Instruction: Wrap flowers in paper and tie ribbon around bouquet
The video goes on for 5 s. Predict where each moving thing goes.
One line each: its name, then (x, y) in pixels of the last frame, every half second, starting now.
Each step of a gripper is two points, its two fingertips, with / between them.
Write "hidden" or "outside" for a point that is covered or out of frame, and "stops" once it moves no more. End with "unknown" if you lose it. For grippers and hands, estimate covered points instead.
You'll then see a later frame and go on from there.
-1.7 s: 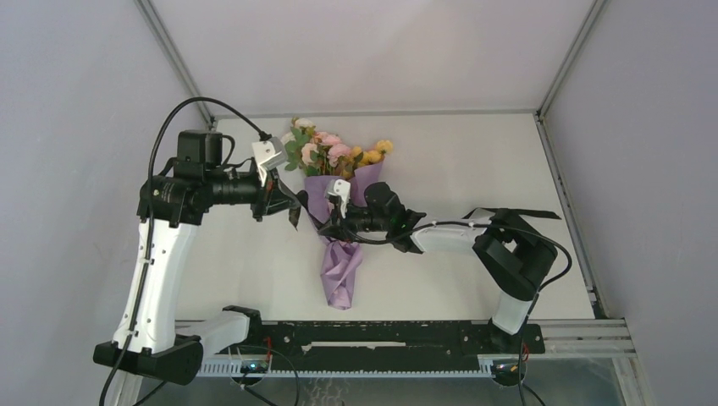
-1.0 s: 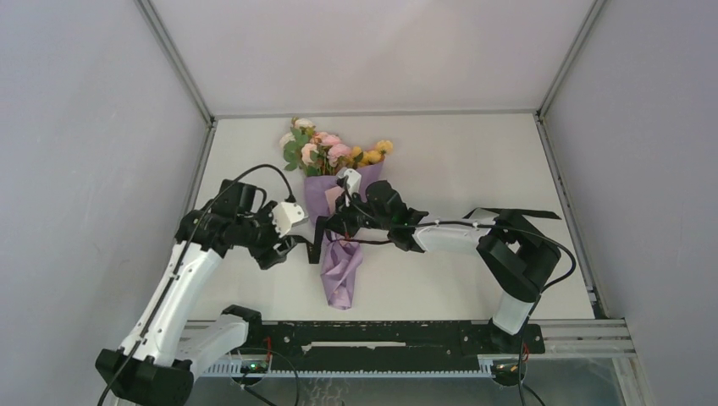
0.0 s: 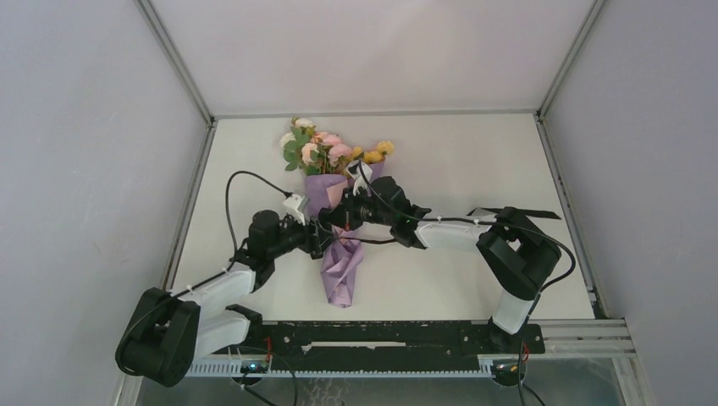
black ribbon: (424, 238) (426, 238) (433, 237) (435, 237) (411, 228) (343, 206) (323, 207) (322, 217) (322, 227) (321, 231) (320, 235)
robot's left gripper: (325, 229)/(338, 235) (337, 228)/(337, 228) (336, 230)/(336, 230) (338, 233)/(338, 233) (339, 234)/(339, 234) (340, 239)/(340, 239) (340, 241)/(340, 241) (340, 242)/(340, 242) (340, 244)/(340, 244) (341, 237)/(347, 257) (299, 219)/(291, 241)
robot's right gripper: (325, 217)/(325, 217) (325, 217)/(325, 217) (393, 186)/(408, 184) (461, 207)/(477, 214) (450, 193)/(450, 193) (292, 158)/(292, 158) (299, 196)/(308, 188) (336, 237)/(343, 224) (332, 242)/(335, 235) (338, 234)/(338, 234) (338, 235)/(338, 235)

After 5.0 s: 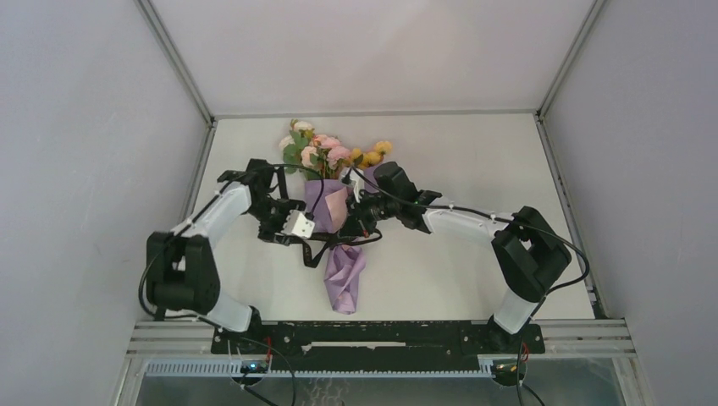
black ribbon: (320, 236) (322, 239) (322, 239) (322, 240) (323, 239) (335, 239) (341, 241) (347, 244) (351, 250) (355, 255) (357, 259)
robot's left gripper: (294, 220)/(285, 242) (294, 213)/(283, 228) (293, 218)/(287, 224) (287, 223)/(287, 223) (291, 238)/(291, 238) (357, 269)/(357, 269) (400, 282)/(400, 282) (383, 276)/(381, 285) (357, 257)/(356, 269) (343, 240)/(345, 243) (333, 230)/(337, 238)
robot's right gripper: (338, 235)/(338, 235) (341, 233)/(341, 233) (341, 230)/(341, 230) (341, 232)/(341, 232) (341, 228)/(341, 228) (342, 218)/(342, 218) (345, 216)/(345, 216) (350, 222)/(350, 222) (351, 225)/(351, 225) (351, 237)/(351, 237) (348, 238)/(348, 238)

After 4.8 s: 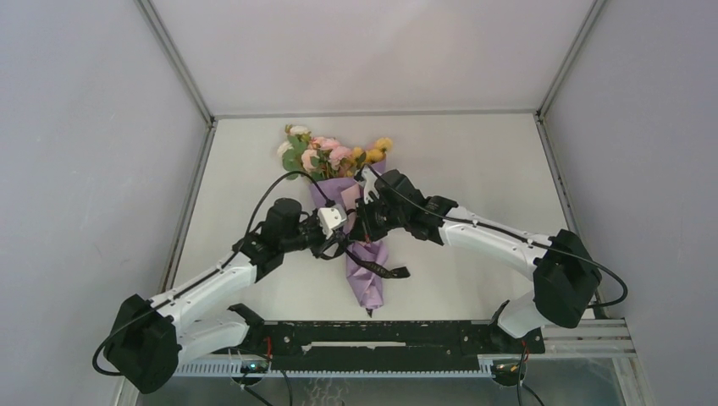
robot's left gripper: (342, 234)/(343, 236) (332, 226)/(338, 246) (343, 229)/(348, 246) (346, 238)/(346, 238) (346, 236)/(346, 236) (343, 226)/(343, 226) (338, 222)/(338, 222) stops
robot's right gripper: (350, 238)/(350, 238) (342, 235)/(342, 235) (337, 234)/(337, 234) (341, 231)/(346, 228) (353, 218)/(359, 215) (356, 220)/(356, 220) (367, 244)/(367, 244) (367, 234)/(373, 226) (366, 214)/(366, 214) (353, 237)/(353, 237) (345, 241)/(345, 239)

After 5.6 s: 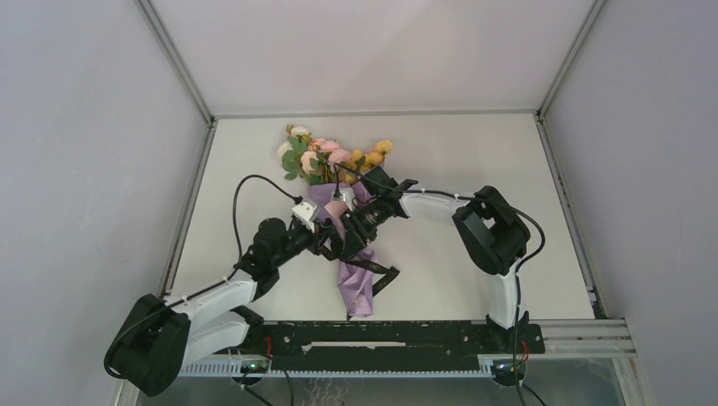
flower bouquet in purple paper: (342, 209) (341, 210) (341, 210) (342, 209) (342, 208) (340, 204) (330, 200) (329, 200) (329, 200) (330, 191) (331, 190)
black ribbon: (360, 262) (360, 265) (359, 267) (360, 262) (356, 252) (354, 244) (342, 245) (341, 246) (342, 247) (339, 241) (334, 237)
robot's left gripper: (335, 226)/(335, 226) (335, 226)/(335, 226) (335, 226)/(335, 226) (334, 226)/(334, 226) (321, 229)/(321, 229) (306, 230)/(306, 230) (294, 236)/(294, 236) (295, 237)/(295, 237) (296, 225)/(296, 225) (297, 206)/(297, 206) (312, 213)/(312, 213)
robot's right gripper: (343, 258)/(346, 254) (336, 264)/(341, 259) (336, 263)/(341, 259) (345, 250)/(345, 250) (377, 229)/(377, 229) (408, 239)/(408, 239) (421, 240)/(421, 240) (384, 251)/(395, 249) (373, 257)/(373, 257) (374, 263)/(374, 263) (377, 264)/(393, 258)

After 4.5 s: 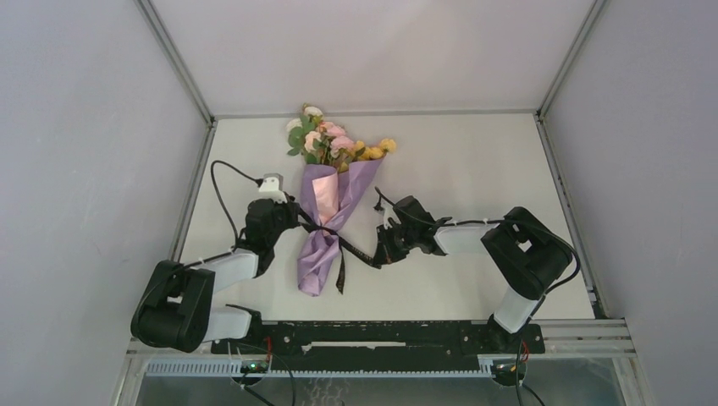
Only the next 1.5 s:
black ribbon: (339, 240) (334, 236) (328, 233) (324, 230)
robot's left gripper: (297, 204)/(297, 204) (315, 215)/(315, 215) (282, 220)/(308, 211) (221, 215)/(242, 196)
robot's right gripper: (374, 264)/(374, 264) (379, 261)/(398, 255) (428, 217)/(453, 214) (461, 202)/(489, 204)

